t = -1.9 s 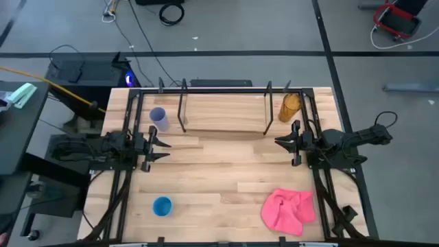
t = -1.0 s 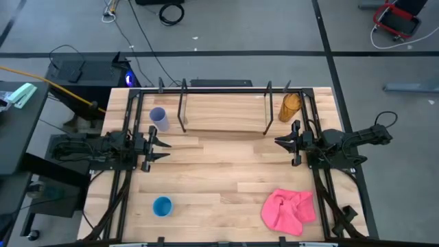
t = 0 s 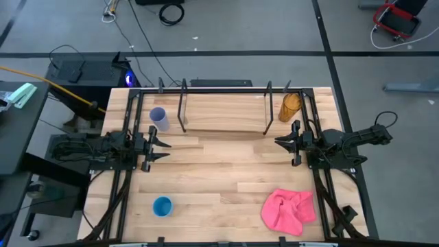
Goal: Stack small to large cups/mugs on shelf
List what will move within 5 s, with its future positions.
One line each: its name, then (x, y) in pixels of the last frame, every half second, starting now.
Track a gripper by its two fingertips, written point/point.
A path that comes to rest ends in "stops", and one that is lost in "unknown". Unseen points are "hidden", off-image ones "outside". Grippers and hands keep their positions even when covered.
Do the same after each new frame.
robot's left gripper: (171, 147)/(170, 154) (171, 147)/(170, 154) (171, 147)/(170, 154) (170, 145)/(168, 151) (161, 136)/(160, 143) (159, 123)/(159, 128) (163, 125)/(164, 130) (164, 125)/(164, 130) (166, 128)/(166, 133) (167, 133)/(166, 137) (167, 133)/(166, 137)
robot's right gripper: (274, 141)/(274, 139) (274, 141)/(274, 139) (274, 141)/(274, 139) (278, 136)/(278, 134) (301, 120)/(300, 118) (307, 93)/(308, 91) (314, 81)/(317, 80) (324, 78)/(328, 78) (343, 70)/(347, 71) (368, 75)/(370, 76) (327, 93)/(331, 92)

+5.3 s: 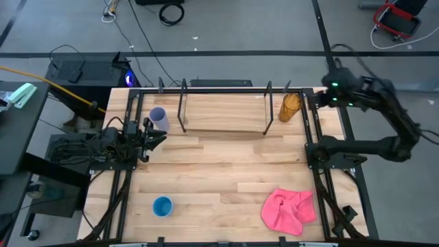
amber glass tumbler: (289, 107) (289, 107) (289, 107) (289, 107) (288, 109) (285, 110) (283, 111) (283, 111) (281, 111) (280, 110) (277, 110)
robot's right gripper: (313, 99)/(317, 98) (304, 97)/(309, 95) (298, 98)/(303, 97) (298, 100)/(303, 99) (297, 105)/(301, 104) (287, 106)/(291, 104) (284, 106)/(288, 104) (283, 106)/(287, 105) (280, 107)/(284, 105) (277, 106)/(280, 105) (275, 103)/(278, 102)

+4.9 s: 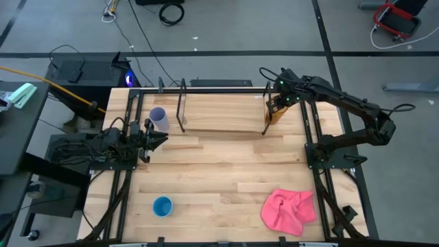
amber glass tumbler: (277, 110) (278, 110) (277, 110) (276, 110) (276, 110) (278, 110) (289, 106) (285, 94) (265, 86) (249, 89) (244, 94)
robot's right gripper: (275, 104)/(278, 102) (281, 102)/(285, 101) (287, 102)/(292, 100) (282, 104)/(288, 102) (282, 105)/(286, 103) (284, 104)/(284, 103) (301, 104)/(301, 104) (301, 91)/(301, 91) (279, 82)/(279, 82) (258, 82)/(258, 82) (251, 89)/(251, 89)

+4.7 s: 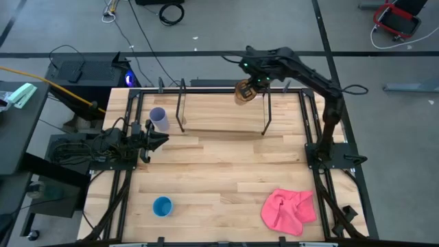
amber glass tumbler: (245, 91) (243, 95) (247, 99) (249, 102) stops
robot's left gripper: (169, 136)/(169, 138) (170, 136)/(169, 139) (170, 136)/(170, 139) (170, 136)/(170, 139) (170, 136)/(170, 139) (170, 136)/(170, 139) (170, 136)/(170, 139) (170, 136)/(170, 139) (170, 136)/(170, 139) (170, 136)/(169, 139) (164, 124)/(164, 126)
robot's right gripper: (254, 86)/(254, 86) (251, 89)/(251, 89) (259, 95)/(259, 95) (258, 95)/(258, 95) (256, 95)/(256, 94) (254, 96)/(255, 95) (255, 96)/(257, 95) (254, 94)/(256, 92) (257, 89)/(259, 88) (270, 91)/(272, 89) (278, 101)/(281, 100)

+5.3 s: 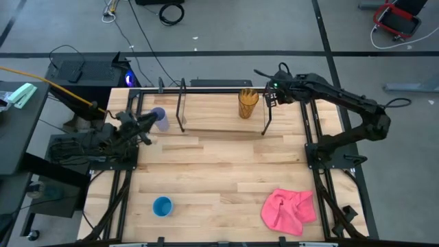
amber glass tumbler: (248, 103) (248, 103) (248, 103) (246, 103) (246, 104) (245, 104) (245, 104) (245, 104) (244, 104) (242, 103) (238, 102)
lavender plastic cup: (159, 119) (159, 119) (159, 119) (159, 119) (159, 119) (159, 118) (159, 118) (159, 119) (159, 121) (162, 125) (164, 130)
robot's left gripper: (156, 112)/(158, 114) (142, 105)/(145, 106) (141, 109)/(143, 110) (151, 103)/(152, 104) (149, 106)/(152, 108) (152, 107)/(156, 108) (153, 107)/(155, 107) (151, 110)/(151, 111) (152, 110)/(152, 110) (156, 115)/(157, 115) (158, 119)/(158, 119)
robot's right gripper: (280, 98)/(282, 97) (272, 101)/(274, 101) (272, 102)/(274, 101) (271, 103)/(272, 102) (269, 104)/(271, 103) (270, 105)/(271, 104) (269, 106)/(271, 105) (269, 106)/(271, 105) (268, 101)/(270, 101) (265, 98)/(266, 97) (260, 98)/(260, 98)

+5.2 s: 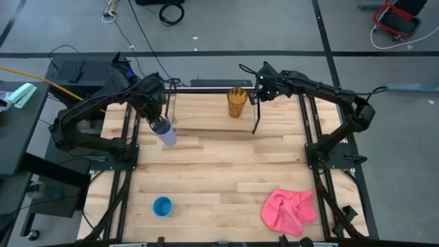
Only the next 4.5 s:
lavender plastic cup: (165, 132) (176, 121) (187, 109) (194, 106) (201, 103) (205, 102) (206, 104) stops
robot's left gripper: (159, 121)/(159, 121) (167, 120)/(167, 120) (177, 99)/(177, 99) (190, 95)/(190, 95) (195, 90)/(195, 90) (201, 91)/(201, 91) (202, 93)/(202, 93) (203, 95)/(203, 95) (202, 95)/(204, 96) (199, 91)/(202, 94)
robot's right gripper: (259, 97)/(260, 97) (261, 89)/(262, 89) (259, 91)/(260, 91) (267, 103)/(268, 102) (269, 113)/(269, 112) stops

